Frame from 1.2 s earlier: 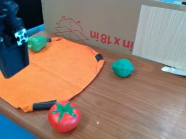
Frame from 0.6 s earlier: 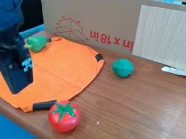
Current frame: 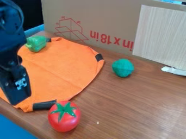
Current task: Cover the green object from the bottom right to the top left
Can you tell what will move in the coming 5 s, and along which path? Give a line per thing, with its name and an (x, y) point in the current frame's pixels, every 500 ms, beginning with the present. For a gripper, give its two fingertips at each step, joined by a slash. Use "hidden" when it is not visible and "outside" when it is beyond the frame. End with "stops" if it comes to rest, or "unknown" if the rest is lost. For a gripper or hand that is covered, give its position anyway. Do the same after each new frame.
orange cloth: (48, 73) (48, 73) (48, 73) (48, 73) (48, 73) (48, 73) (48, 73) (48, 73) (47, 73) (48, 68) (47, 62)
red toy tomato: (64, 116) (64, 116) (64, 116) (64, 116) (64, 116) (66, 117) (68, 118) (75, 118) (77, 118) stops
robot gripper: (18, 102)/(4, 83) (25, 110)/(8, 91) (32, 114)/(18, 94) (34, 115)/(23, 95) (34, 116)/(25, 96) (38, 116)/(30, 96) (45, 115)/(37, 95) (49, 113)/(44, 101) (45, 107)/(42, 103) (44, 79)/(42, 76) (41, 57)/(39, 55)

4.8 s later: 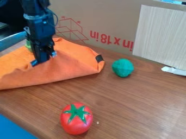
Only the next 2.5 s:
orange cloth: (48, 64) (45, 59) (41, 53) (38, 48) (38, 46) (38, 48)
robot gripper: (43, 62)/(41, 59) (37, 50)/(35, 48) (32, 39)/(30, 37) (27, 29)/(25, 28) (29, 26)/(27, 24) (32, 28)/(30, 27)

